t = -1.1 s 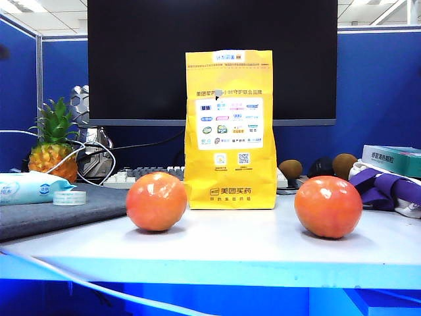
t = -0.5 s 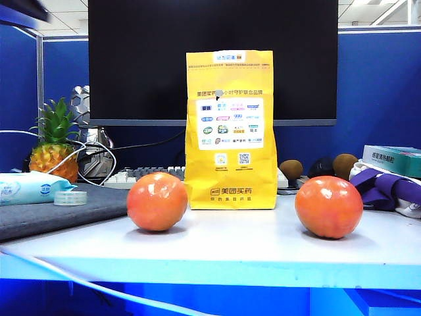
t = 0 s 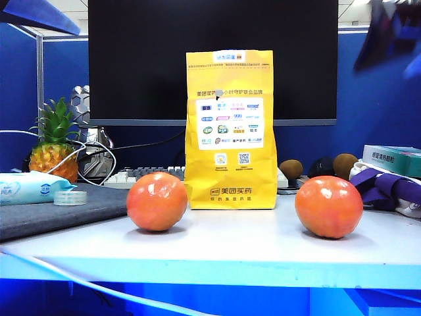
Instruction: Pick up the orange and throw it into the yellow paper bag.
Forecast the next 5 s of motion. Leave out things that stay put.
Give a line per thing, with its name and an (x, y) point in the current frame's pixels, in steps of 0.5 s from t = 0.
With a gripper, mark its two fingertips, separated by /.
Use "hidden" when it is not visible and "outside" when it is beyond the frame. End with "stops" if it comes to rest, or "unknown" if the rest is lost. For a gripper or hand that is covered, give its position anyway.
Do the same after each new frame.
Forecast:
orange round fruit: (328, 207) (328, 207) (327, 207) (325, 208) (324, 210) (302, 121) (269, 15) (245, 17) hidden hidden hidden
robot's left gripper: (78, 31)/outside (86, 35)/outside (124, 49)/outside (135, 52)/(166, 1) (136, 53)/(167, 2) (137, 48)/(169, 1) (133, 2)/outside outside outside outside outside
robot's right gripper: (356, 72)/(407, 73) (318, 163)/(362, 165) (297, 184)/(338, 188) (296, 193)/(339, 199) (304, 199)/(338, 205) (283, 106)/(313, 113) outside (231, 5)/(254, 17) outside/(255, 10) outside outside

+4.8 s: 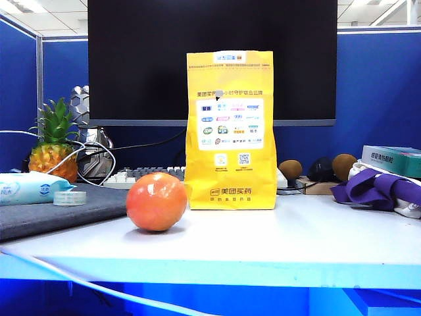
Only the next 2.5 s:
robot's right gripper: outside outside outside (417, 2)/outside (416, 15)/outside (416, 18)/outside

